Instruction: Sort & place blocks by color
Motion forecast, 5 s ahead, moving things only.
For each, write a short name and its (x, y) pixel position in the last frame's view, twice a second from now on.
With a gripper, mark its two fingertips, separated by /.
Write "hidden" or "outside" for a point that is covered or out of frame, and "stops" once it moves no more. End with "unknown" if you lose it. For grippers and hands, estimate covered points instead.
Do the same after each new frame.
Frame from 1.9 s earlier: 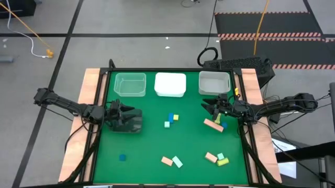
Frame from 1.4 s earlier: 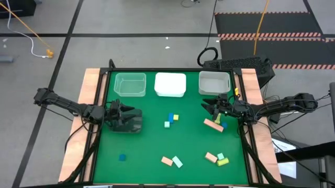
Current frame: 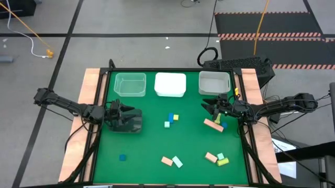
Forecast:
robot's right gripper: (201, 105)/(203, 101) (201, 105)/(203, 101) (201, 105)/(203, 101) (201, 105)/(203, 101) (203, 102)/(203, 98) (208, 92)/(209, 87) (204, 80)/(208, 75) (208, 75)/(213, 73) (209, 84)/(215, 83) (214, 114)/(221, 114) (214, 115)/(221, 117)

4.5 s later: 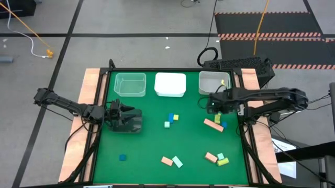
yellow arch block: (217, 118) (217, 118) (215, 117) (213, 115) (210, 111) (198, 86) (198, 72) (206, 75) (211, 79) (211, 81) (210, 82)
robot's right gripper: (215, 113)/(222, 113) (216, 116)/(223, 117) (211, 112)/(218, 114) (211, 113)/(217, 113) (202, 108)/(205, 108) (192, 77)/(193, 76) (196, 68)/(198, 66) (203, 75)/(206, 74) (207, 79)/(211, 78) (209, 83)/(214, 81) (203, 86)/(208, 84)

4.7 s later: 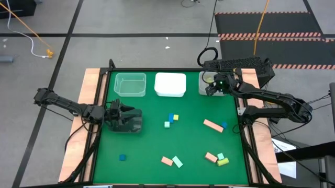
blue cube: (122, 157) (122, 157) (122, 157) (122, 157) (122, 157) (122, 157) hidden hidden hidden (140, 154) (148, 140)
robot's left gripper: (135, 109)/(136, 116) (134, 104)/(135, 110) (126, 93)/(124, 99) (136, 100)/(136, 107) (145, 125)/(145, 131) (126, 155)/(131, 158) (120, 160)/(128, 159) (119, 157)/(127, 156) (122, 158)/(124, 158) (136, 153)/(136, 153) (150, 145)/(150, 145)
robot's right gripper: (208, 84)/(214, 81) (198, 85)/(203, 85) (191, 80)/(193, 79) (188, 90)/(189, 88) (190, 94)/(188, 91) (189, 108)/(187, 103) (188, 112)/(187, 107) stops

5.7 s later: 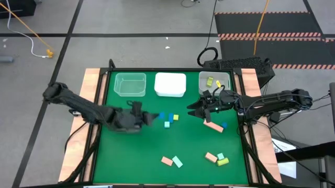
blue cube: (161, 115) (146, 99) (130, 82) (133, 84) (133, 85) stops
long pink block: (214, 125) (214, 125) (214, 125) (214, 125) (214, 125) (214, 125) (214, 125) (214, 125) (211, 121) (196, 100) (182, 81)
robot's left gripper: (159, 113)/(159, 113) (135, 78)/(135, 78) (121, 76)/(121, 76) (125, 79)/(125, 79) (127, 80)/(127, 81) (128, 83)/(132, 84) (133, 76)/(138, 76) (129, 70)/(134, 71) (130, 71)/(134, 72) (137, 73)/(140, 75) (152, 70)/(155, 75)
robot's right gripper: (188, 113)/(187, 108) (187, 95)/(189, 91) (190, 83)/(194, 80) (195, 85)/(201, 81) (212, 102)/(219, 99) (214, 115)/(220, 111) (210, 125)/(214, 118) (208, 127)/(212, 120) (207, 126)/(209, 123) (194, 112)/(196, 110) (184, 72)/(186, 70)

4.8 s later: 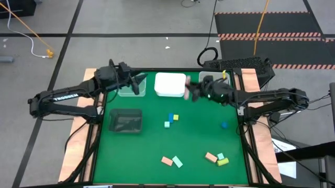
long pink block: (187, 88) (174, 71) (168, 66) (165, 67) (162, 70) (160, 74) (148, 90) (134, 105) (126, 112) (125, 118) (125, 118)
robot's left gripper: (146, 70)/(149, 74) (162, 73)/(165, 79) (160, 69)/(164, 74) (161, 69)/(165, 74) (161, 70)/(164, 74) (162, 75)/(164, 77) (149, 90)/(150, 92) (121, 111)/(122, 113) (120, 114)/(120, 115) (120, 117)/(123, 121) (131, 116)/(132, 122)
robot's right gripper: (185, 82)/(187, 81) (175, 64)/(177, 63) (167, 62)/(169, 60) (164, 66)/(166, 63) (162, 71)/(163, 68) (162, 83)/(166, 77) (186, 96)/(191, 89) (202, 114)/(208, 111) (214, 123)/(220, 120) (220, 126)/(227, 122) (225, 128)/(231, 124)

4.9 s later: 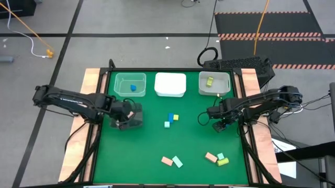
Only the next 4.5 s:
blue cylinder block: (224, 125) (211, 120) (199, 116) (186, 109) (174, 93) (164, 79) (165, 75) (166, 75) (166, 78) (155, 67)
robot's left gripper: (127, 117)/(129, 122) (137, 113)/(139, 119) (143, 107)/(144, 113) (151, 96)/(151, 103) (158, 87)/(159, 95) (161, 79)/(164, 86) (163, 72)/(167, 79) (166, 74)/(167, 77) (166, 76)/(168, 79) (155, 66)/(157, 68)
robot's right gripper: (225, 128)/(231, 124) (221, 129)/(227, 125) (215, 128)/(218, 126) (183, 111)/(184, 110) (173, 97)/(173, 96) (162, 79)/(162, 78) (162, 78)/(162, 77) (162, 79)/(162, 78) (163, 83)/(163, 80) (169, 86)/(171, 83)

